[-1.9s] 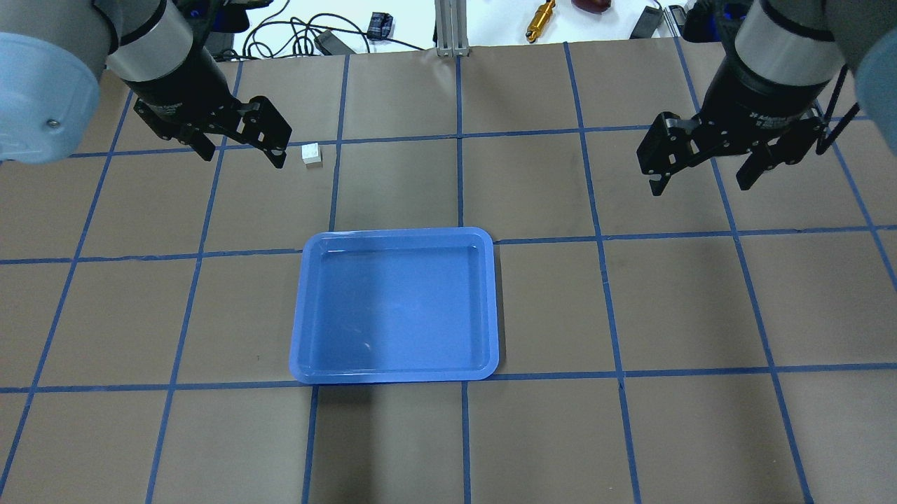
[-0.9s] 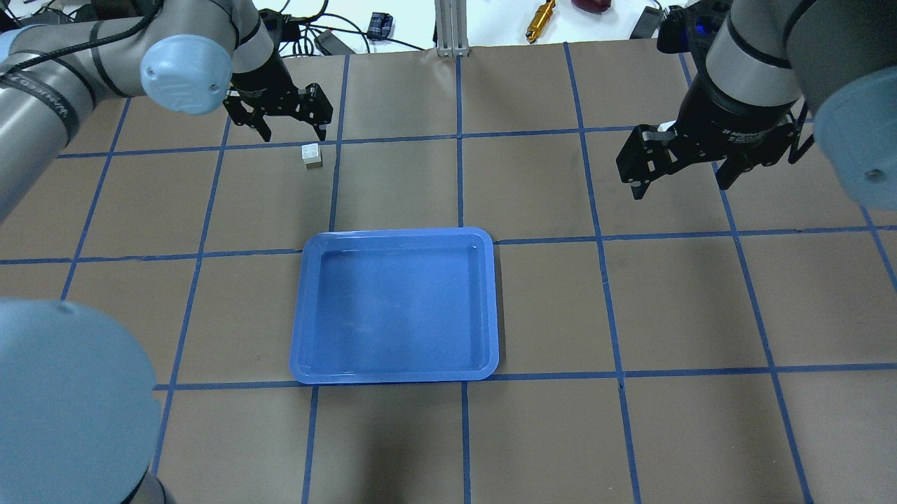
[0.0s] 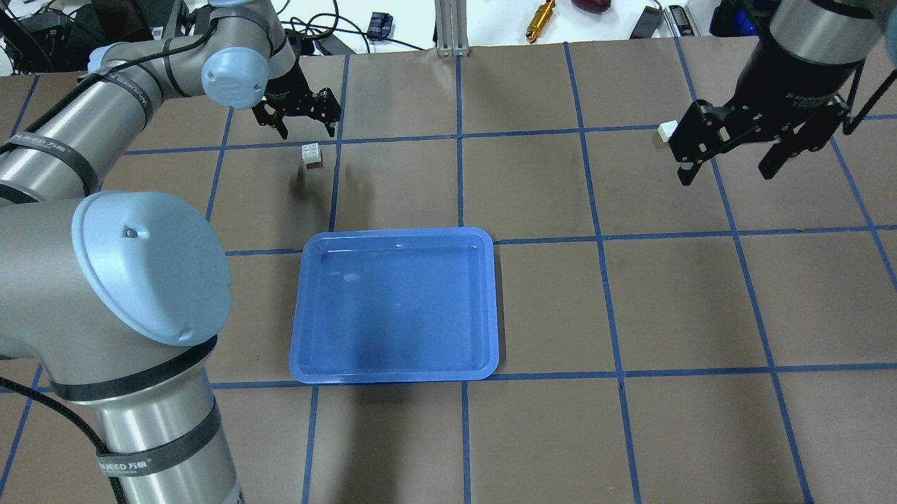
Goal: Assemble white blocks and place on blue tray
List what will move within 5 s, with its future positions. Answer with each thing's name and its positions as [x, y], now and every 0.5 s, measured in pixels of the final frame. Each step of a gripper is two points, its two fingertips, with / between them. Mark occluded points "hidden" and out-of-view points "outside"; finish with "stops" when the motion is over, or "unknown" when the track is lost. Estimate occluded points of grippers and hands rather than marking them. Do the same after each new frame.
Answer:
white block: [311, 154] [311, 154] [311, 152] [333, 176] [360, 221] [383, 272] [388, 293] [391, 308] stops
robot's left gripper: [286, 142]/[328, 138] [290, 155]/[327, 149] [304, 155]/[320, 152] [328, 173]/[345, 171] [350, 233]/[370, 233] [376, 275]/[396, 274] [381, 305]/[401, 303] [383, 313]/[402, 311] [371, 315]/[413, 311] [355, 271]/[406, 264] [335, 284]/[383, 278]
robot's right gripper: [691, 160]/[758, 148] [720, 120]/[763, 102] [732, 109]/[752, 76] [727, 115]/[734, 77] [719, 118]/[719, 79] [703, 125]/[698, 86] [695, 138]/[686, 101] [688, 144]/[678, 109] [684, 148]/[672, 115] [679, 146]/[670, 120] [672, 141]/[666, 127]

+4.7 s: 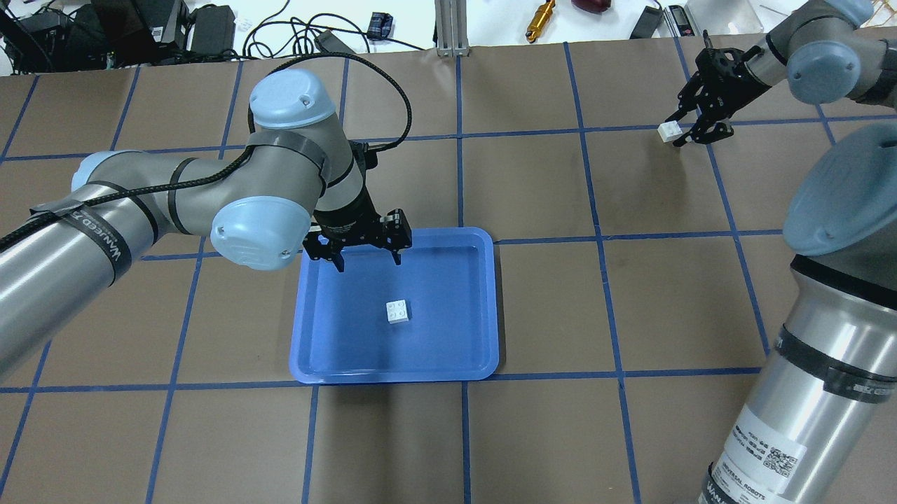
white block: [670, 132] [655, 125] [634, 113] [576, 133] [533, 176] [492, 224] [448, 276] [440, 287] [426, 298] [424, 303] [418, 308]
robot's left gripper: [345, 268]/[397, 261] [334, 293]/[380, 285] [352, 309]/[390, 301] [363, 308]/[372, 306] [371, 312]/[371, 312] stops
robot's right gripper: [675, 144]/[668, 124] [671, 139]/[667, 125] [637, 126]/[635, 112] [572, 145]/[571, 132] [530, 199]/[531, 182] [484, 252]/[486, 234] [451, 286]/[452, 267] [443, 297]/[445, 278] [428, 309]/[429, 290] [426, 314]/[427, 295] [420, 318]/[421, 299]

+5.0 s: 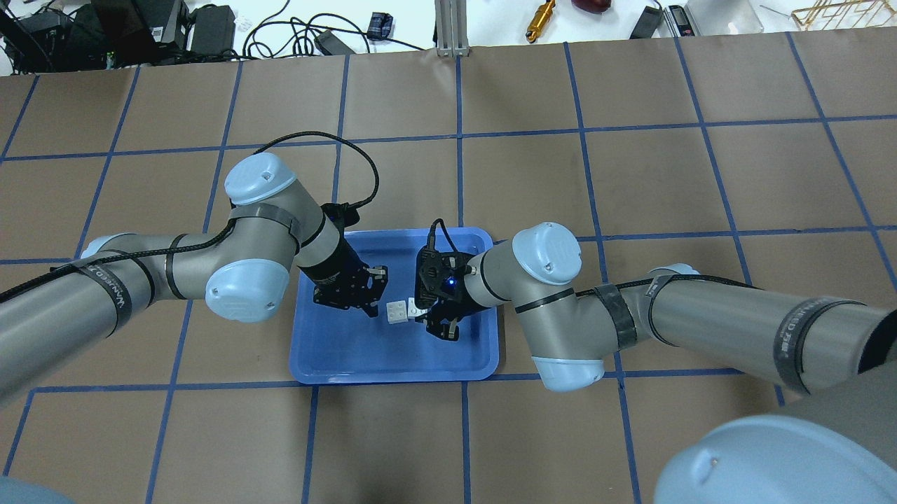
robot's left gripper: [376, 313]/[376, 313] [376, 313]/[376, 313] [376, 313]/[376, 313] [379, 311]/[379, 311] [385, 313]/[385, 313] [386, 313]/[386, 313] [377, 287]/[377, 287] [321, 251]/[321, 251] [238, 206]/[243, 206] [176, 177]/[216, 176] [188, 159]/[260, 156]
robot's right gripper: [420, 318]/[421, 299] [417, 321]/[418, 301] [416, 328]/[420, 293] [415, 331]/[424, 285] [411, 318]/[428, 273] [405, 294]/[432, 255] [432, 267]/[467, 236] [509, 222]/[557, 206] [573, 224]/[632, 210] [600, 203]/[670, 200] [642, 180]/[719, 183]

